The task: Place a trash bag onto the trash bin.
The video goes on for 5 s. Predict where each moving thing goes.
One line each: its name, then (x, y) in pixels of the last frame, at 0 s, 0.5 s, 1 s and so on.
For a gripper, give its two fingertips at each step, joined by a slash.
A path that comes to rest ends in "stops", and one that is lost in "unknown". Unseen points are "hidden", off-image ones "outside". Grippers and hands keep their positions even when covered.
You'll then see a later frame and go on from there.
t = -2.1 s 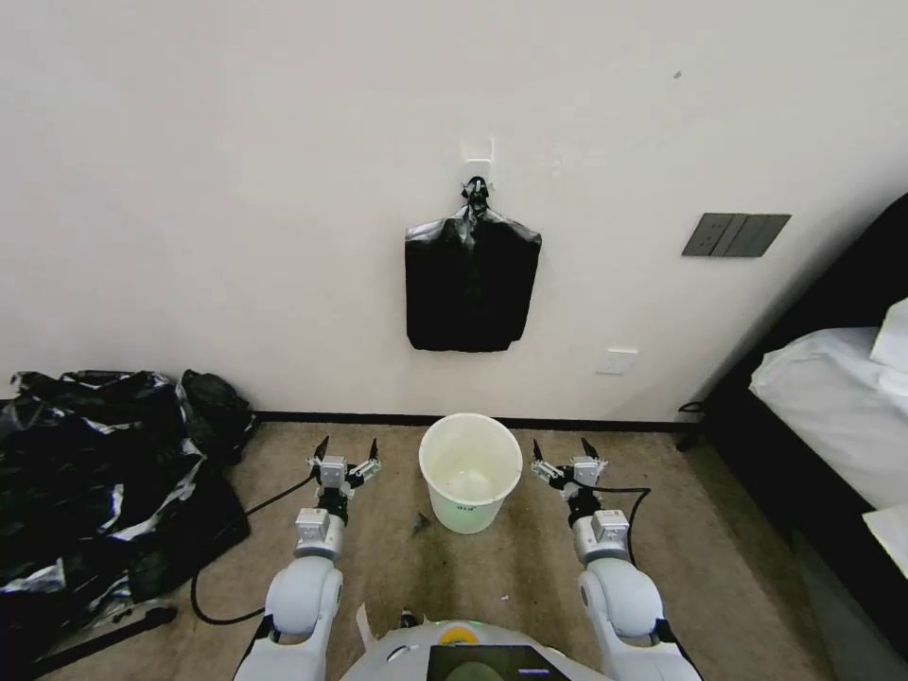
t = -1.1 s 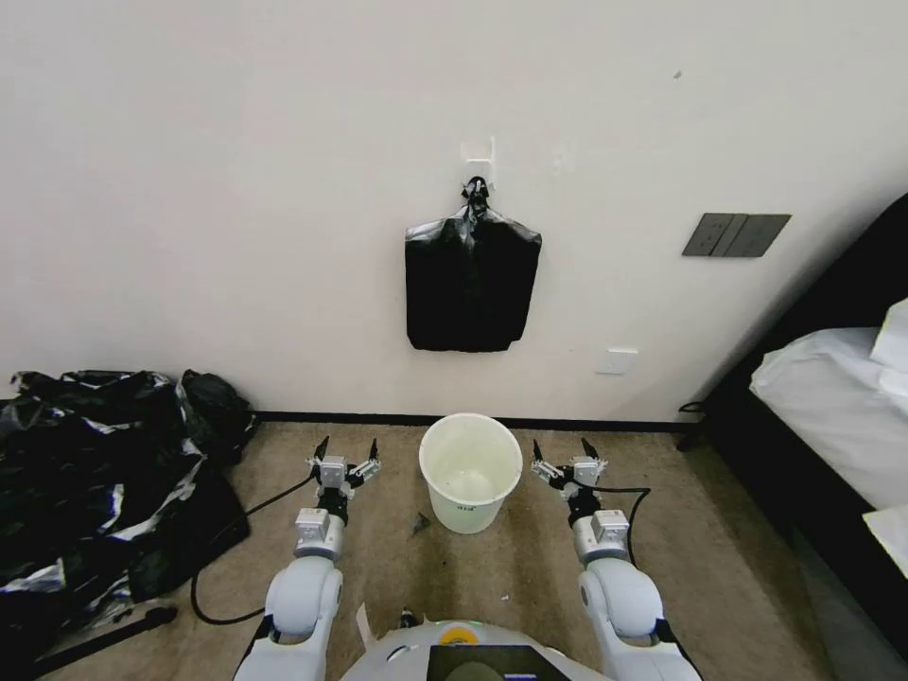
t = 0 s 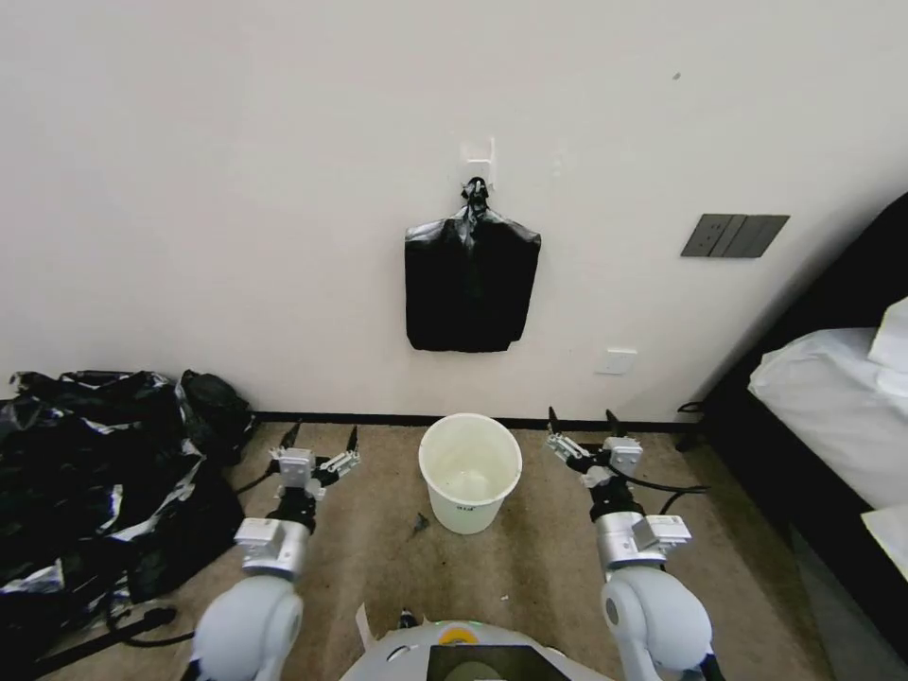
robot's left gripper: (304, 426)/(358, 429) (291, 421)/(349, 425) (286, 414)/(346, 417) (292, 411)/(351, 416) (289, 412)/(350, 417) stops
robot's right gripper: (605, 415)/(550, 413) (598, 414)/(547, 410) (569, 401)/(534, 386) (530, 358)/(529, 322) (506, 304)/(514, 260) (486, 249)/(491, 199) (474, 231)/(474, 182) (475, 224)/(472, 184) (476, 204)/(475, 187) (476, 196)/(476, 196) (474, 230)/(474, 229)

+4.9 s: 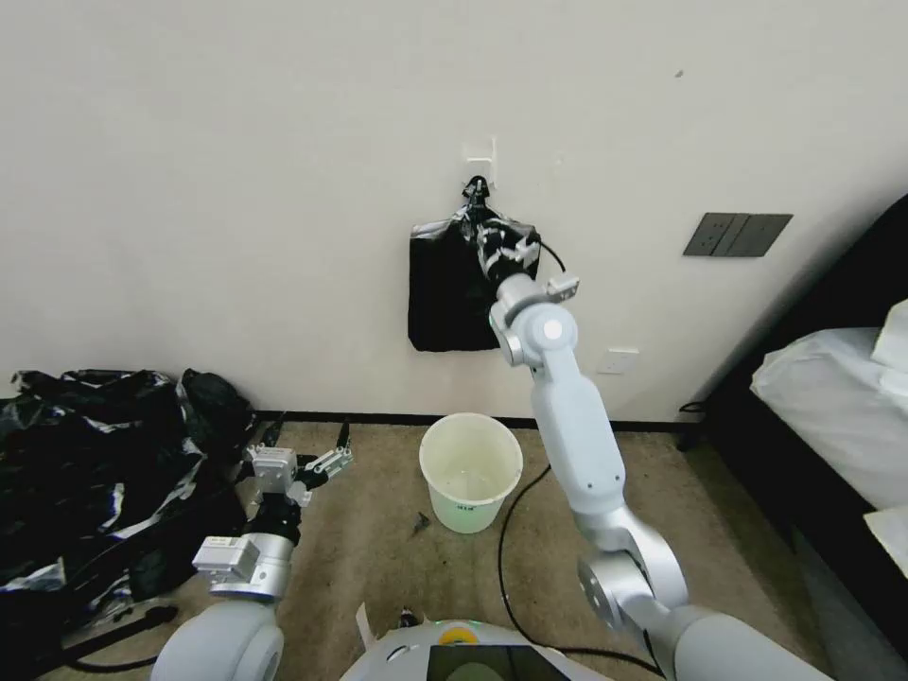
black trash bag: (472, 279) (475, 277) (476, 286) (480, 296) (487, 306) (474, 299) stops
robot's left gripper: (284, 416)/(347, 419) (285, 414)/(348, 417) (286, 412)/(349, 415) (288, 408)/(351, 411) (289, 406)/(352, 410) (294, 398)/(357, 404) (325, 313)/(383, 335) (393, 280)/(439, 307) (420, 284)/(461, 313) (434, 288)/(461, 306) (425, 282)/(431, 285)
robot's right gripper: (475, 219)/(475, 219) (471, 272)/(471, 272) (475, 324)/(475, 323) (479, 371)/(479, 371) (481, 397)/(481, 397) (475, 351)/(475, 351) (462, 345)/(462, 345) (457, 343)/(457, 343) (458, 342)/(458, 342) (460, 347)/(460, 347) (463, 351)/(463, 351)

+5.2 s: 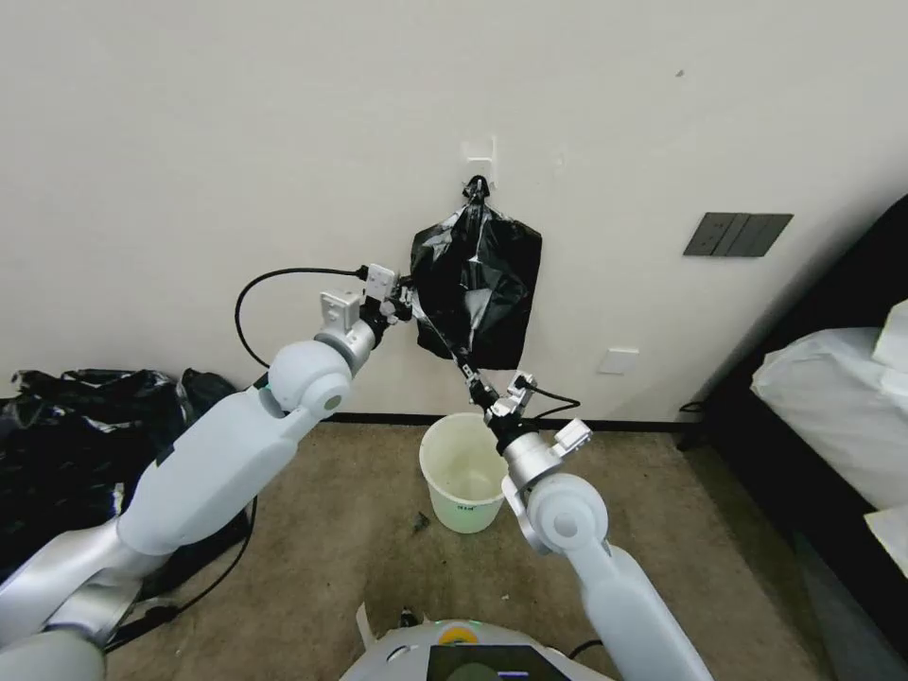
black trash bag: (470, 294) (464, 292) (459, 290) (454, 289) (450, 288) (459, 287) (474, 307) (481, 350) (473, 386) (460, 411) (470, 443)
robot's left gripper: (417, 273)/(417, 273) (412, 270)/(413, 270) (410, 285)/(410, 285) (411, 281)/(411, 281) (409, 278)/(410, 278) (408, 280)/(408, 280) (414, 316)/(415, 316) (433, 360)/(433, 360) (429, 406)/(429, 406) (415, 405)/(415, 405) (419, 435)/(420, 435)
robot's right gripper: (461, 355)/(461, 355) (515, 347)/(491, 347) (492, 267)/(441, 290) (480, 279)/(447, 299) (483, 289)/(470, 296) (503, 272)/(503, 272) (529, 301)/(529, 301) (532, 326)/(532, 326) (502, 383)/(502, 383) (499, 397)/(499, 397) (512, 440)/(511, 440)

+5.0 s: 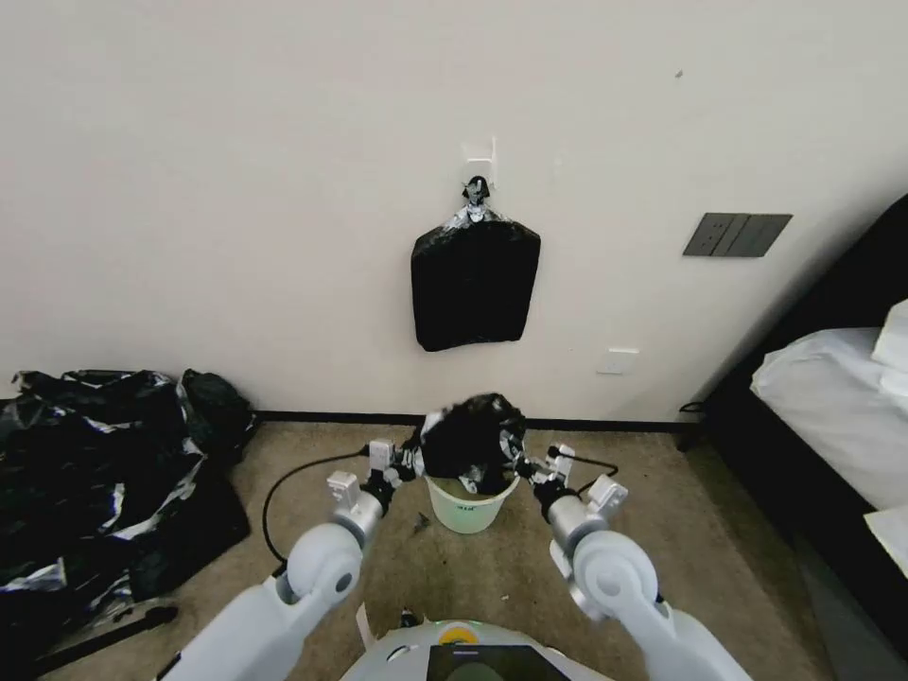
black trash bag: (470, 443) (469, 471) (470, 490) (469, 488) (469, 483) (470, 481) (467, 484) (464, 486) stops
robot's left gripper: (419, 435)/(420, 435) (412, 468)/(413, 468) (413, 491)/(413, 491) (417, 482)/(417, 482) (419, 469)/(419, 469) (416, 472)/(416, 472) (411, 471)/(418, 472) (394, 471)/(426, 478) (382, 477)/(426, 488) (370, 452)/(417, 459) (351, 434)/(400, 434)
robot's right gripper: (512, 440)/(511, 440) (525, 465)/(525, 464) (524, 511)/(524, 511) (522, 499)/(522, 499) (524, 488)/(524, 488) (518, 494)/(518, 494) (526, 502)/(519, 500) (546, 509)/(513, 505) (561, 498)/(517, 503) (567, 476)/(522, 484) (542, 406)/(504, 410)

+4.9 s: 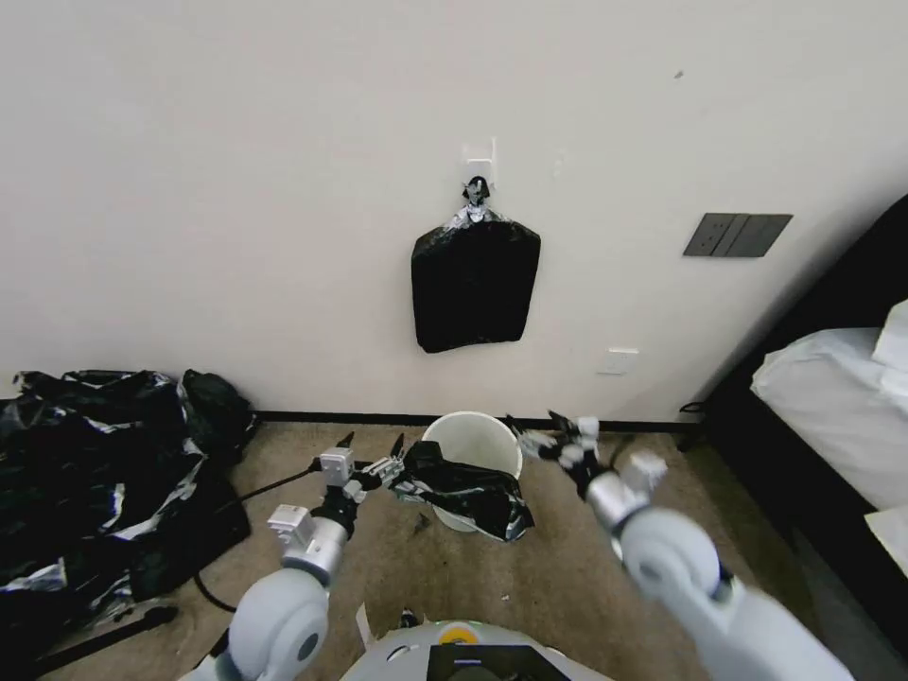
black trash bag: (464, 491) (464, 491) (464, 491) (458, 485) (450, 472) (451, 460) (451, 470) (451, 485) stops
white trash bin: (470, 470) (470, 470) (470, 470) (467, 468) (470, 464) (482, 460) (487, 471) (488, 483) stops
robot's left gripper: (355, 434)/(403, 435) (347, 435)/(399, 436) (347, 432)/(399, 433) (345, 429)/(398, 430) (345, 428)/(397, 427) (345, 427)/(397, 426) (306, 420)/(358, 412) (303, 418)/(355, 411) (304, 418)/(356, 410) (265, 417)/(320, 408) (266, 417)/(320, 408)
robot's right gripper: (552, 414)/(511, 418) (505, 394)/(478, 407) (500, 403)/(476, 418) (493, 415)/(482, 422) (500, 421)/(498, 421) (525, 430)/(523, 429) (534, 455)/(531, 454) (532, 467)/(529, 466) (547, 452)/(527, 446) (495, 415)/(453, 426) (432, 454)/(400, 481)

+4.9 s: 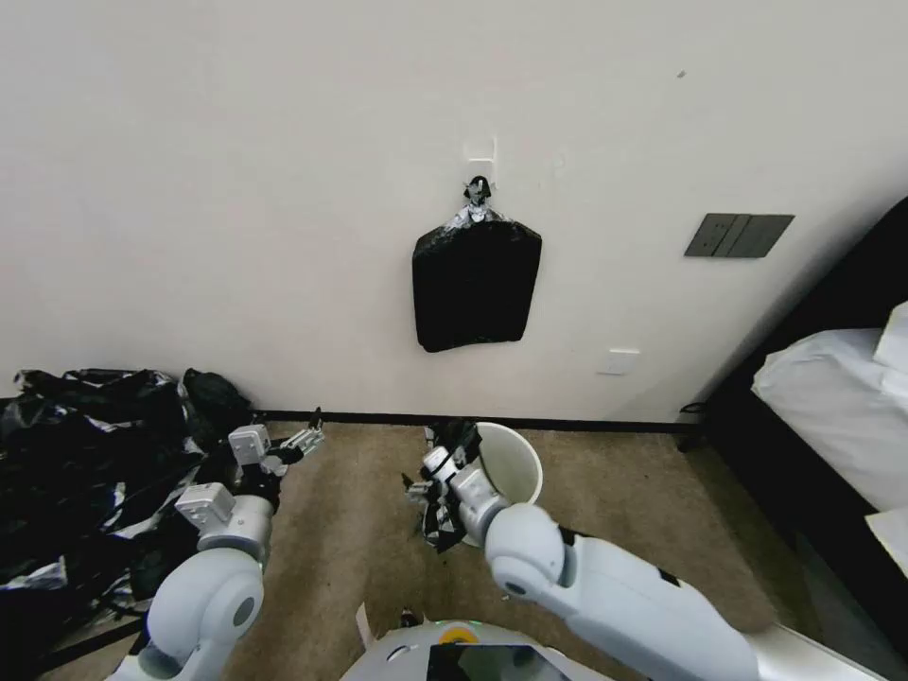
robot's left gripper: (264, 417)/(318, 408) (282, 416)/(334, 408) (285, 415)/(337, 406) (293, 419)/(344, 411) (373, 450)/(417, 454) (399, 447)/(438, 448) (415, 462)/(452, 462) (413, 461)/(450, 462) (415, 459)/(452, 462) stops
robot's right gripper: (438, 446)/(403, 474) (441, 457)/(417, 477) (438, 465)/(433, 469) (441, 450)/(441, 450) (467, 430)/(466, 430) (467, 439)/(467, 439) (469, 443)/(468, 443) (472, 440)/(471, 440) (497, 429)/(497, 429) (499, 440)/(499, 440) (486, 448)/(486, 448)

